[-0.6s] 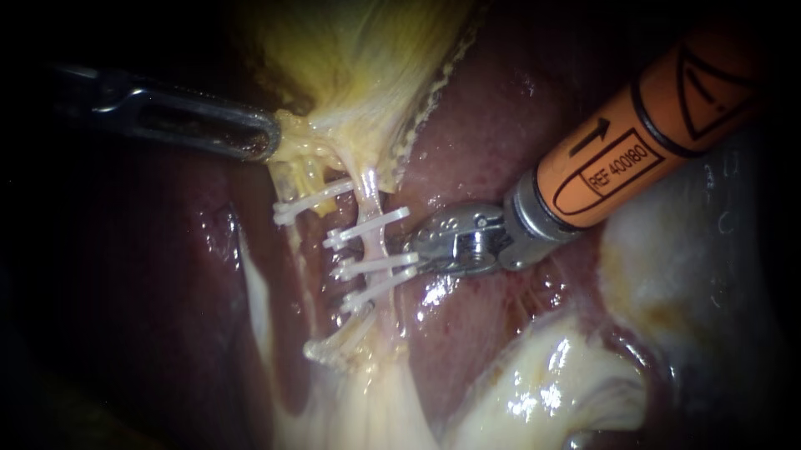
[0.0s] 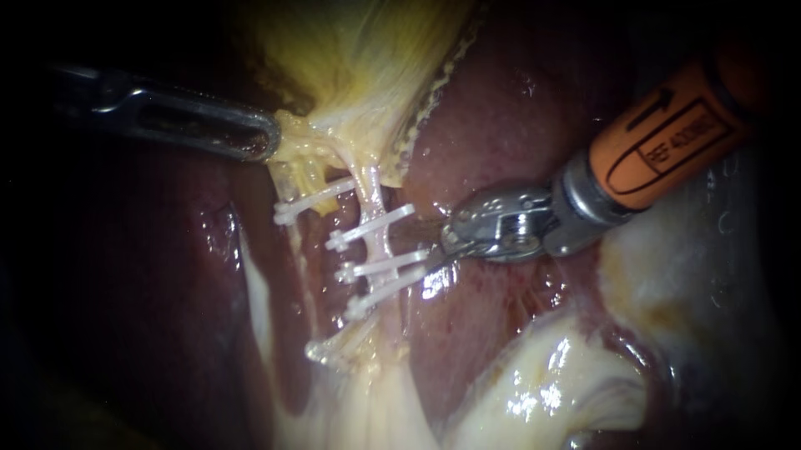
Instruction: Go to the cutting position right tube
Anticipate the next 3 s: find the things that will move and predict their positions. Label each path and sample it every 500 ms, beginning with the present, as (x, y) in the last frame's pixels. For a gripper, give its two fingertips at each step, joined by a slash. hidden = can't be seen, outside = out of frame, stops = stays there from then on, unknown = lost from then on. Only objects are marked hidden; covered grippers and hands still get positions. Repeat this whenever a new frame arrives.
right gripper: (394, 280)/(382, 236) (377, 272)/(379, 237) (360, 265)/(376, 237) (335, 265)/(364, 239) (308, 271)/(344, 240) (296, 267)/(334, 233) (294, 264)/(333, 226)

